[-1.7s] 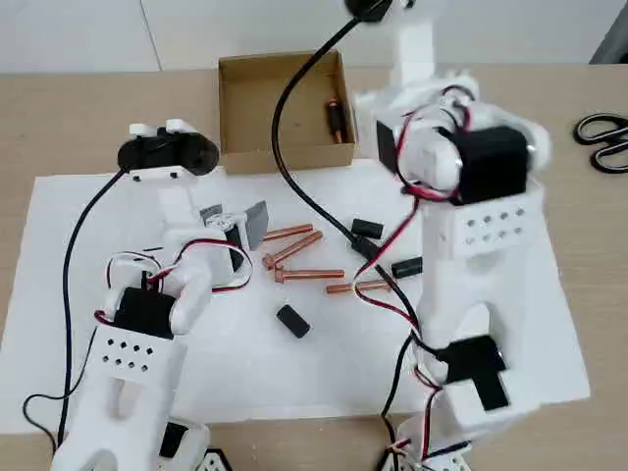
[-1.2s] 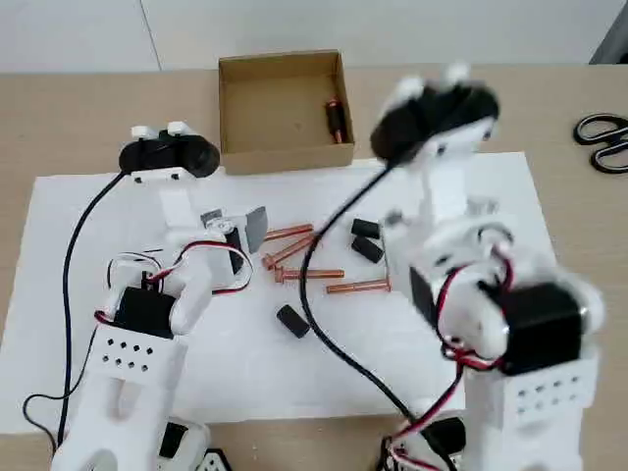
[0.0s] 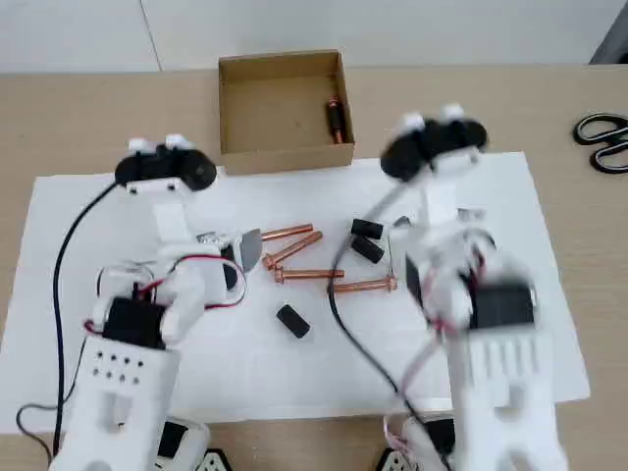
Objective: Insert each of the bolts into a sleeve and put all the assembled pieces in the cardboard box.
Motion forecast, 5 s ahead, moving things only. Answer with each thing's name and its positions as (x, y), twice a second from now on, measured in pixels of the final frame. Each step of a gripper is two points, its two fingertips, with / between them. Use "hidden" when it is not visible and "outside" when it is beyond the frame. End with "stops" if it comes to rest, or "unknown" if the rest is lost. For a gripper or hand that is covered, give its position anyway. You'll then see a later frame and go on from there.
copper bolt: (362, 286) (362, 286) (362, 286) (362, 286) (362, 286) (362, 286) (362, 286) hidden hidden (359, 258) (335, 242)
left gripper: (215, 234)/(259, 230) (229, 243)/(266, 250) (291, 246)/(319, 264) (339, 255)/(360, 278) (352, 268)/(368, 293) (358, 270)/(372, 294) (364, 273)/(374, 292) (370, 274)/(377, 287) (369, 268)/(376, 278) (356, 252)/(365, 260) (332, 234)/(342, 241)
right gripper: (400, 224)/(437, 219) (369, 237)/(402, 229) (431, 244)/(464, 242) (475, 249)/(508, 253) (475, 249)/(508, 253) (475, 249)/(508, 253) (475, 249)/(508, 253) (475, 249)/(508, 253) (475, 250)/(508, 254) (477, 254)/(510, 258) (482, 261)/(515, 265)

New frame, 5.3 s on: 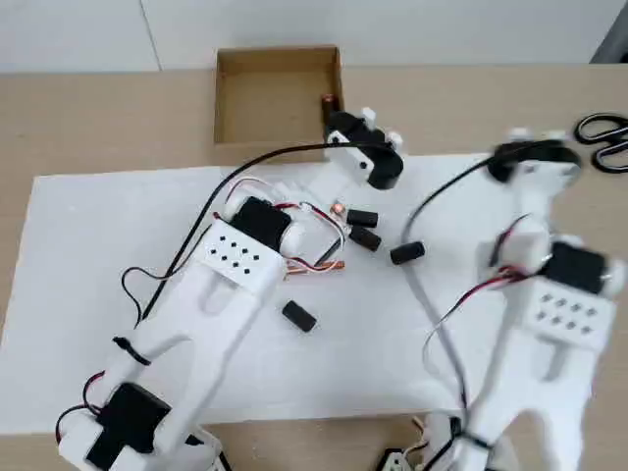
copper bolt: (320, 232) (246, 218) (182, 221) (152, 228) (122, 235) stops
left gripper: (318, 223)/(328, 230) (244, 205)/(255, 208) (177, 207)/(188, 207) (144, 213)/(156, 212) (112, 220)/(124, 217) stops
right gripper: (485, 265)/(518, 269) (397, 267)/(432, 261) (343, 279)/(376, 264) (320, 293)/(350, 276) (297, 307)/(325, 288) (288, 312)/(316, 292) (285, 316)/(314, 296) (282, 320)/(311, 299) (285, 323)/(312, 302) (288, 326)/(314, 305) (290, 326)/(316, 304)

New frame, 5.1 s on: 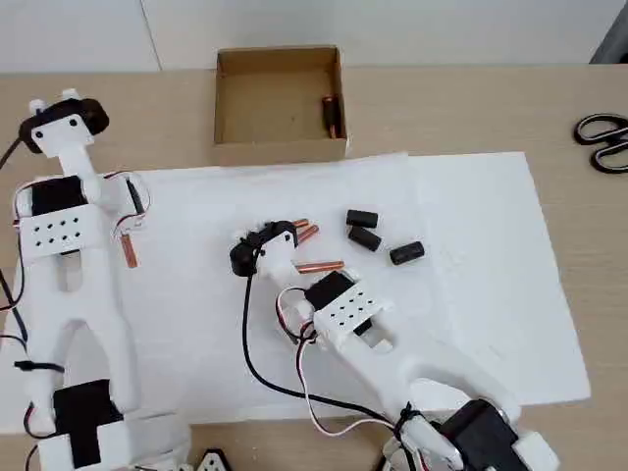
copper bolt: (122, 235) (122, 235) (134, 233) (138, 232) (155, 230) (171, 228) (194, 220) (224, 204) (254, 187) (281, 179) (304, 182)
black sleeve: hidden hidden hidden hidden hidden hidden hidden hidden hidden (368, 249) (357, 257)
left gripper: (112, 220)/(124, 217) (112, 220)/(124, 217) (126, 218)/(137, 215) (129, 217)/(141, 215) (147, 215)/(159, 213) (165, 212)/(177, 212) (188, 205)/(200, 205) (218, 189)/(230, 189) (248, 172)/(260, 172) (275, 163)/(288, 163) (298, 165)/(312, 165)
right gripper: (290, 326)/(316, 304) (289, 327)/(314, 305) (288, 323)/(309, 306) (300, 319)/(314, 305) (341, 303)/(356, 292) (382, 288)/(398, 279) (400, 274)/(417, 268) (384, 263)/(403, 258) (369, 252)/(389, 248) (355, 249)/(376, 245) (344, 258)/(366, 253)

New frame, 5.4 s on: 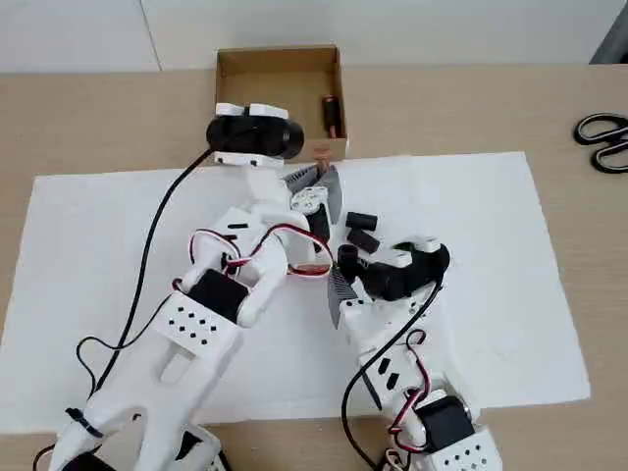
copper bolt: (322, 184) (339, 194) (343, 199) (343, 203) (345, 212) (348, 222) (349, 230) (347, 240) hidden (371, 263) (360, 175)
black sleeve: (347, 263) (348, 263) (348, 264) (348, 265) hidden hidden hidden hidden (352, 265) (368, 264) (360, 176)
left gripper: (317, 166)/(332, 166) (333, 180)/(349, 181) (337, 186)/(353, 188) (338, 190)/(355, 192) (340, 199)/(356, 201) (342, 209)/(358, 212) (343, 217)/(359, 220) (338, 224)/(360, 229) (313, 209)/(352, 215) (241, 198)/(280, 194) (218, 204)/(254, 198)
right gripper: (335, 265)/(357, 259) (335, 265)/(357, 259) (335, 266)/(357, 260) (335, 267)/(357, 261) (335, 267)/(357, 261) (335, 267)/(357, 261) (335, 267)/(357, 261) (335, 267)/(357, 261) (339, 265)/(361, 260) (354, 260)/(377, 258) (347, 177)/(370, 174)

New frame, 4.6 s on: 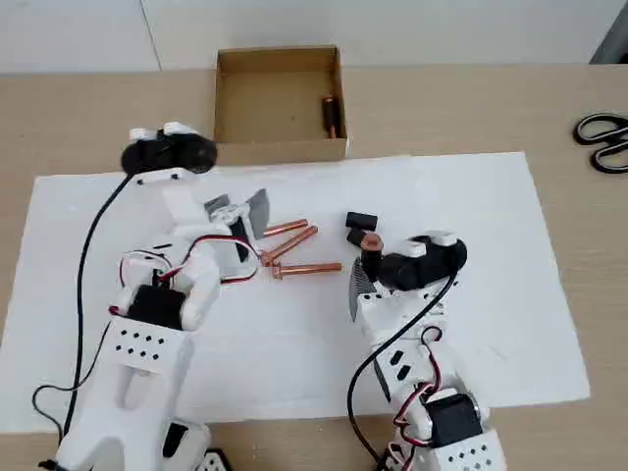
copper bolt: (371, 263) (357, 153) (346, 98) (321, 88) (307, 100) hidden hidden (314, 116) stops
black sleeve: (371, 264) (357, 154) (346, 99) (321, 89) (307, 101) hidden hidden (315, 119) stops
left gripper: (227, 195)/(265, 189) (215, 207)/(252, 200) (207, 214)/(243, 205) (205, 215)/(241, 206) (205, 215)/(241, 206) (205, 215)/(241, 206) (205, 208)/(241, 200) (210, 204)/(246, 196) (237, 212)/(274, 208) (254, 225)/(292, 224) (248, 230)/(286, 232)
right gripper: (357, 259)/(381, 258) (345, 157)/(367, 153) (336, 103)/(355, 99) (311, 95)/(330, 91) (298, 107)/(317, 102) (295, 107)/(325, 100) (306, 95)/(337, 89) (320, 93)/(352, 87) (346, 131)/(380, 124) (385, 200)/(419, 195) (417, 247)/(452, 245)

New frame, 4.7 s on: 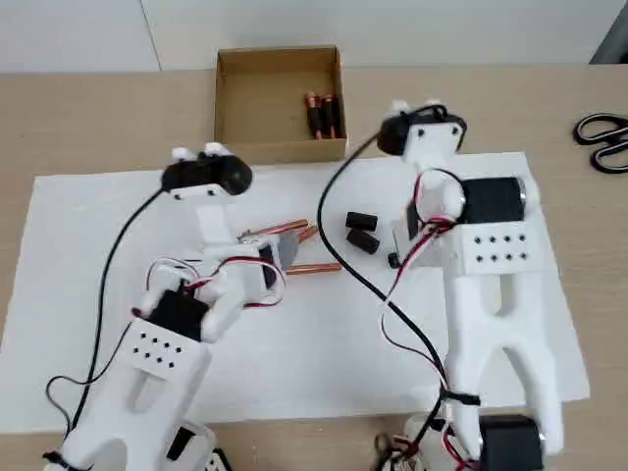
left gripper: (257, 232)/(296, 232) (242, 229)/(280, 232) (248, 236)/(282, 247) (268, 245)/(300, 262) (267, 239)/(302, 253) (266, 240)/(302, 252) (266, 240)/(302, 251) (266, 240)/(302, 251) (266, 240)/(302, 251) (279, 244)/(317, 254) (277, 235)/(310, 250)
right gripper: (404, 235)/(439, 233) (426, 255)/(461, 253) (439, 266)/(475, 265) (439, 266)/(475, 265) (439, 268)/(476, 267) (440, 270)/(476, 269) (440, 270)/(476, 269) (440, 270)/(476, 269) (440, 270)/(476, 269) (440, 270)/(476, 269) (439, 275)/(475, 274)

